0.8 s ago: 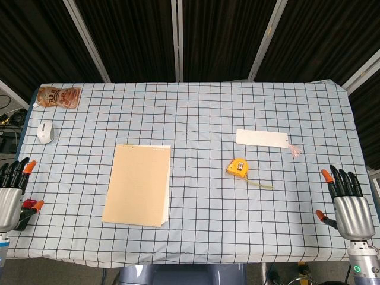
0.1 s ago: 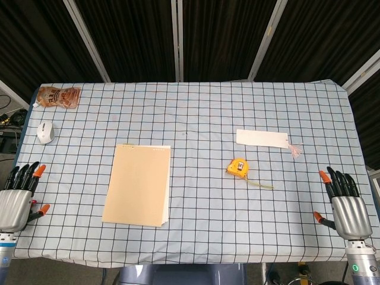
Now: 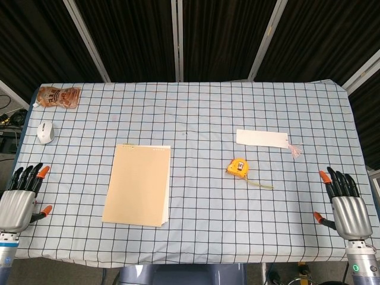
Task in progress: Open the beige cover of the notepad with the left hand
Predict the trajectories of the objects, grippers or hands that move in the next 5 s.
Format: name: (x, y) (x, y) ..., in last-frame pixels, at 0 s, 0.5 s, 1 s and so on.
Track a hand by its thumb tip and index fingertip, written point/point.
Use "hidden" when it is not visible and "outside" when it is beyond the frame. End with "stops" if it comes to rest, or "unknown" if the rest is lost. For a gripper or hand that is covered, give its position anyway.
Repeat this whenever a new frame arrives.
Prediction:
notepad with beige cover: (138, 185) (138, 185) (138, 185) (138, 185) (138, 185) (140, 183) (141, 181) (142, 181) (138, 184) (126, 200) (114, 213)
left robot hand: (51, 207)/(48, 167) (82, 217)/(91, 180) (93, 220)/(104, 184) (98, 224)/(111, 187) (100, 224)/(115, 188) (104, 221)/(118, 189) (107, 219)/(122, 188) (112, 209)/(122, 188) (109, 204)/(116, 193) (94, 220)/(100, 209) (82, 231)/(88, 221)

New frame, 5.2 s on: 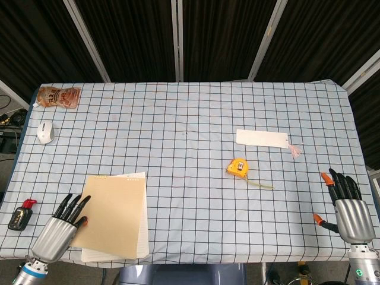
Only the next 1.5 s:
notepad with beige cover: (112, 216) (115, 206) (115, 192) (115, 172)
left robot hand: (80, 232)/(85, 222) (87, 197)/(91, 182) (93, 144)/(95, 134) (91, 116)/(92, 109)
right robot hand: (314, 214)/(322, 173) (318, 214)/(327, 172) (320, 212)/(329, 171) (322, 211)/(332, 170)

